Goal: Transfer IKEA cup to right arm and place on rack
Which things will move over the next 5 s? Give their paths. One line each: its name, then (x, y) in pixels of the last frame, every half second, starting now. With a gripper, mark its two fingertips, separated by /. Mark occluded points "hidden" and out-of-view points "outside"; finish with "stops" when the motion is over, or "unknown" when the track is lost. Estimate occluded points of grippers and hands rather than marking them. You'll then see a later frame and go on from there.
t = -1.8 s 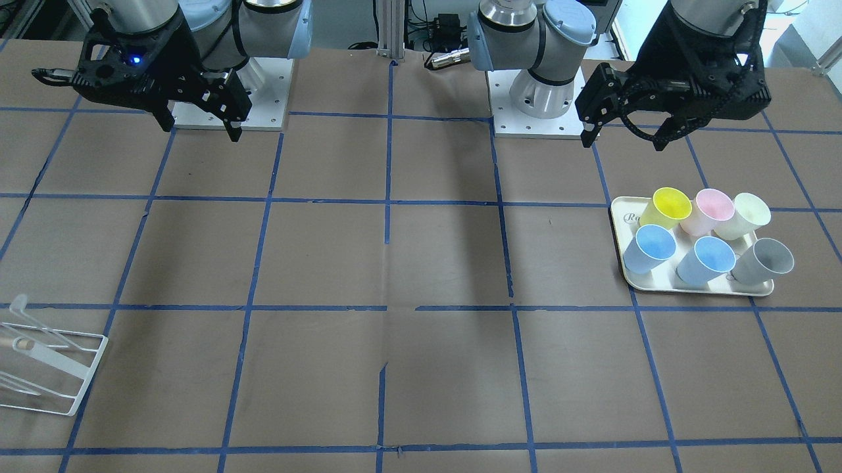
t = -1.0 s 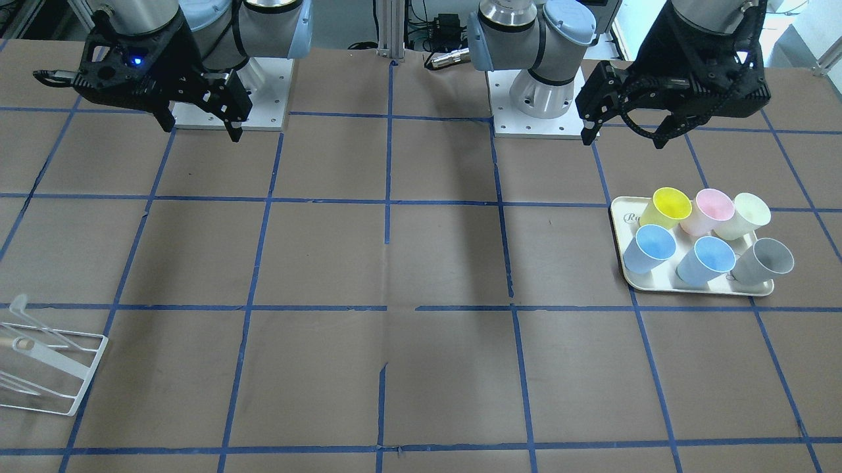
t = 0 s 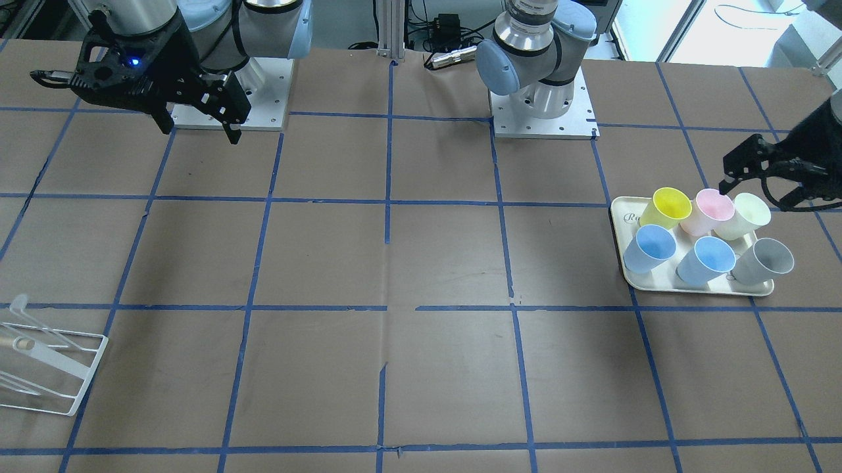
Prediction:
light blue cup: (705, 261) (705, 261) (705, 261) (705, 261) (705, 261) (708, 261) (716, 260) (724, 258) (698, 248) (635, 208) (553, 152)
robot's left gripper: (770, 201)/(713, 187) (799, 245)/(748, 229) (767, 270)/(722, 255) (751, 275)/(709, 260) (733, 274)/(702, 262) (717, 270)/(714, 269) (726, 270)/(725, 269) (739, 270)/(737, 269) (692, 267)/(692, 266) (627, 233)/(627, 232) (513, 173)/(513, 171)
robot's right gripper: (231, 139)/(170, 129) (239, 140)/(179, 131) (261, 142)/(206, 137) (305, 149)/(260, 145) (329, 145)/(290, 141) (346, 146)/(316, 139) (343, 155)/(329, 141) (354, 120)/(346, 107) (381, 93)/(368, 83) (390, 90)/(382, 80) (390, 118)/(387, 100)

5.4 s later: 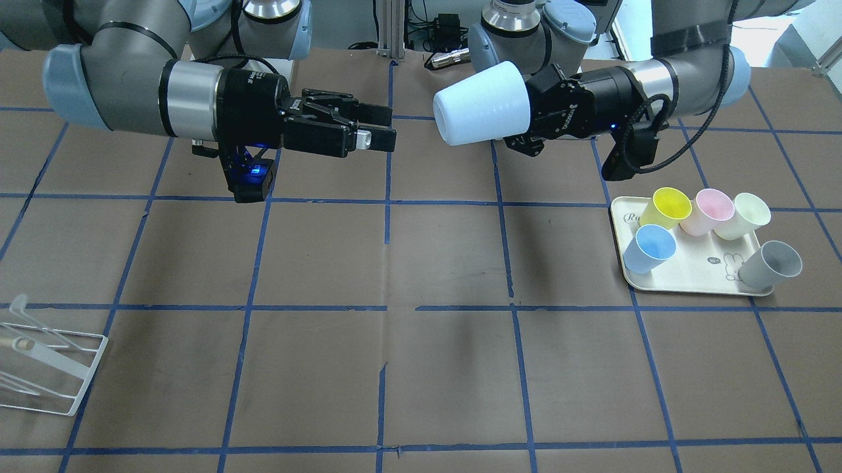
light blue cup: (483, 105) (466, 96) (463, 94) (460, 93) (458, 92) (460, 95) (463, 99) (461, 102) (451, 106) (421, 123) (389, 141)
robot's left gripper: (471, 131)/(471, 129) (453, 120)/(453, 118) (446, 117)/(447, 115) (445, 117)/(446, 115) (446, 117)/(446, 115) (446, 117)/(446, 115) (446, 119)/(446, 117) (447, 135)/(452, 100) (452, 138)/(460, 86) stops
robot's right gripper: (389, 143)/(387, 119) (390, 147)/(389, 117) (406, 131)/(403, 100) (419, 126)/(413, 95) (422, 130)/(417, 99) (436, 117)/(429, 90) (439, 114)/(433, 91) (438, 114)/(432, 91) (425, 124)/(422, 98) (392, 128)/(395, 98) (361, 144)/(369, 114)

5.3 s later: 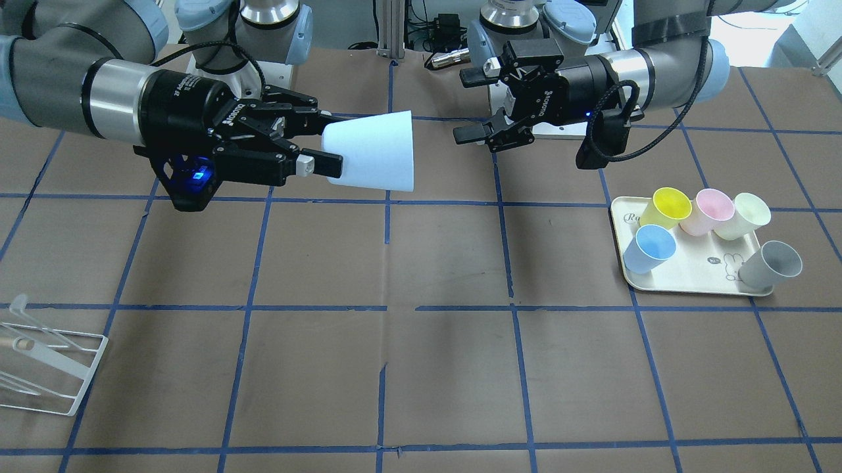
light blue cup: (371, 151) (311, 204) (257, 221) (203, 234) (150, 246) hidden hidden hidden hidden hidden (1, 378)
robot's left gripper: (452, 135)/(459, 82) (462, 135)/(454, 87) (518, 174)/(484, 140) (573, 194)/(522, 174) (603, 173)/(541, 162) (593, 174)/(530, 170) (579, 180)/(516, 176) (607, 177)/(543, 174) stops
robot's right gripper: (336, 167)/(348, 135) (262, 213)/(285, 185) (236, 221)/(254, 207) (252, 237)/(232, 230) (167, 232)/(129, 222) (93, 249)/(50, 238) (14, 276)/outside outside outside outside outside

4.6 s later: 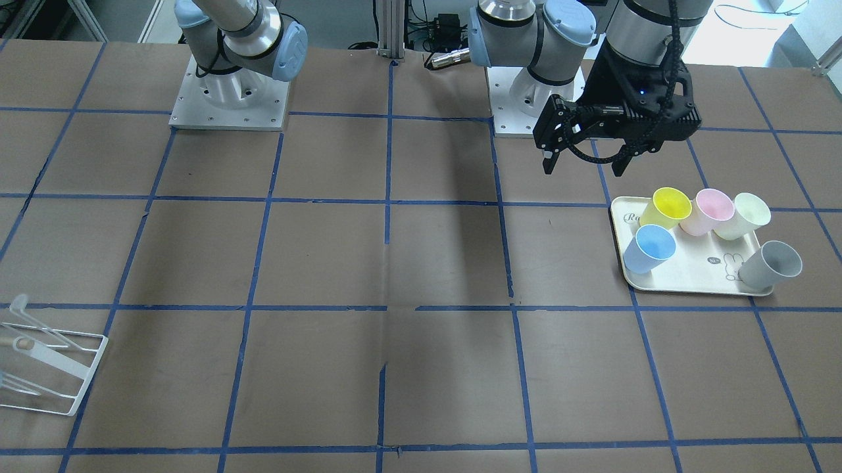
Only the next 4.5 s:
light blue cup: hidden (1, 378) (6, 384) (10, 390) stops
robot's right gripper: outside outside outside outside outside (34, 242)/outside (124, 174)/(58, 160) (199, 138)/(135, 128) (217, 127)/(155, 117) (218, 129)/(156, 120)

